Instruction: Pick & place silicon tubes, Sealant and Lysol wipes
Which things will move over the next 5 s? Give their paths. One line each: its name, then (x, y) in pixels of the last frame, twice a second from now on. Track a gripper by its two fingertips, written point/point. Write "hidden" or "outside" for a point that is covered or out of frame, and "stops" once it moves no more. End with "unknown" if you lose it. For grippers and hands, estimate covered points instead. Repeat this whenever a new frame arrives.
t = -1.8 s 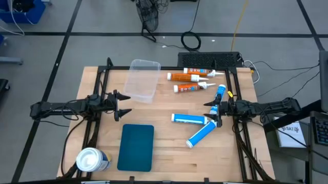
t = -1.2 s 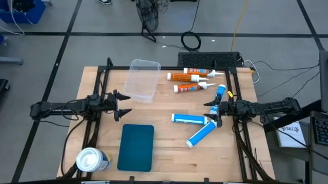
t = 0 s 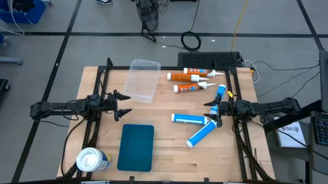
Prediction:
robot's right gripper: (203, 115)/(203, 106) (203, 115)/(203, 106) (203, 115)/(203, 106) (203, 115)/(203, 106) (204, 112)/(203, 106) (203, 112)/(203, 105) (206, 99)/(209, 92) (206, 95)/(210, 89) (205, 96)/(209, 90) (199, 88)/(205, 81) (191, 84)/(194, 76)

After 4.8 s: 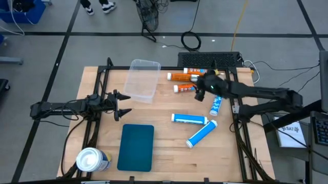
orange sealant tube with white nozzle: (192, 87) (192, 87) (192, 89) (187, 93) (183, 97) (181, 98) (181, 97) (180, 97) (178, 97) (178, 99) (170, 99)
robot's left gripper: (131, 98)/(133, 109) (131, 98)/(133, 109) (131, 98)/(133, 109) (131, 98)/(133, 109) (131, 98)/(133, 109) (130, 92)/(132, 105) (129, 92)/(129, 105) (131, 87)/(133, 99) (164, 88)/(165, 103) (180, 88)/(181, 104) (179, 92)/(179, 100)
robot's right gripper: (193, 83)/(197, 76) (190, 88)/(192, 81) (190, 94)/(192, 87) (185, 92)/(186, 87) (177, 98)/(178, 91) (176, 100)/(176, 93) (176, 99)/(176, 92) (175, 99)/(176, 92) (172, 99)/(173, 92) (172, 101)/(172, 94) (172, 101)/(172, 94)

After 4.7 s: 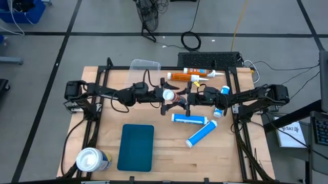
orange sealant tube with white nozzle: (177, 99) (164, 101) (143, 113) (135, 134) (134, 138) (133, 144) (130, 151) (131, 154) (135, 150) (137, 148) (137, 148)
robot's left gripper: (180, 89)/(180, 104) (171, 89)/(171, 97) (149, 105)/(148, 113) (142, 126)/(142, 134) (143, 129)/(144, 135) (137, 131)/(141, 132) (133, 143)/(139, 144) (130, 144)/(137, 145) (129, 147)/(140, 149) (144, 146)/(149, 150) (145, 150)/(146, 151)
robot's right gripper: (172, 101)/(172, 94) (172, 103)/(173, 92) (171, 100)/(174, 87) (171, 100)/(174, 86) (171, 99)/(174, 86) (172, 99)/(174, 86) (172, 99)/(174, 86) stops

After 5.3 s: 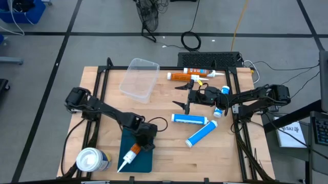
orange sealant tube with white nozzle: (137, 148) (135, 146) (135, 146) (135, 146) (136, 146) (143, 150) (145, 152) (150, 151) (156, 150) (152, 150) (148, 150)
teal tray: (136, 149) (135, 146) (135, 146) (135, 146) (135, 146) (139, 150) (141, 151) (143, 151) (145, 151) (141, 151) (137, 150)
robot's left gripper: (145, 150)/(145, 150) (144, 143)/(144, 144) (134, 140)/(134, 140) (119, 147)/(119, 147) (124, 150)/(124, 150) (135, 160)/(135, 160) (140, 165)/(140, 165) (140, 164)/(140, 164) (149, 159)/(149, 159) (128, 159)/(128, 160) (124, 145)/(124, 145)

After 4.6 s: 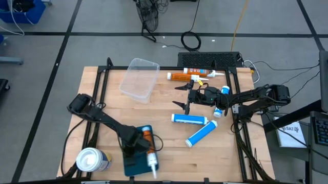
orange sealant tube with white nozzle: (202, 72) (202, 72) (202, 72) (202, 72) (202, 72) (202, 72) (202, 72) (202, 73) (200, 74) (189, 73) (172, 84)
orange sealant tube with white nozzle: (186, 78) (186, 78) (186, 78) (186, 78) (186, 78) (186, 78) (186, 78) (185, 78) (182, 84) (178, 92) (174, 100)
robot's left gripper: (124, 157)/(124, 157) (125, 142)/(125, 143) (133, 130)/(133, 130) (154, 111)/(154, 112) (152, 102)/(152, 103) (151, 96)/(151, 99) (151, 95)/(151, 102) (151, 96)/(150, 102) (150, 95)/(150, 102) (150, 95)/(151, 101) (152, 90)/(152, 97)
robot's right gripper: (172, 100)/(174, 88) (172, 100)/(174, 88) (172, 101)/(174, 89) (174, 98)/(177, 87) (184, 82)/(191, 73) (195, 67)/(200, 58) (202, 75)/(205, 68) (201, 78)/(205, 71) (203, 77)/(205, 72) (189, 76)/(192, 70) (168, 86)/(169, 80)

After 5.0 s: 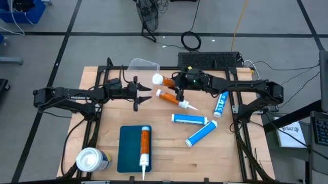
orange sealant tube with white nozzle: (172, 84) (170, 88) (169, 89) (168, 89) (168, 89) (168, 89) (164, 93) (154, 103) (144, 113) (138, 130) (135, 151)
orange sealant tube with white nozzle: (174, 100) (170, 107) (171, 106) (172, 105) stops
robot's left gripper: (152, 90)/(152, 97) (159, 87)/(159, 95) (165, 83)/(166, 91) (166, 84)/(166, 95) (167, 84)/(167, 95) (170, 84)/(169, 95) (170, 85)/(169, 93) (165, 85)/(164, 93) (150, 97)/(150, 102) (144, 124)/(148, 123) (136, 146)/(142, 143)
robot's right gripper: (168, 86)/(169, 80) (166, 90)/(167, 83) (166, 90)/(167, 83) (165, 92)/(166, 85) (165, 92)/(166, 85) (165, 92)/(166, 85) (165, 92)/(166, 85) (166, 90)/(170, 76) (168, 87)/(172, 74) stops

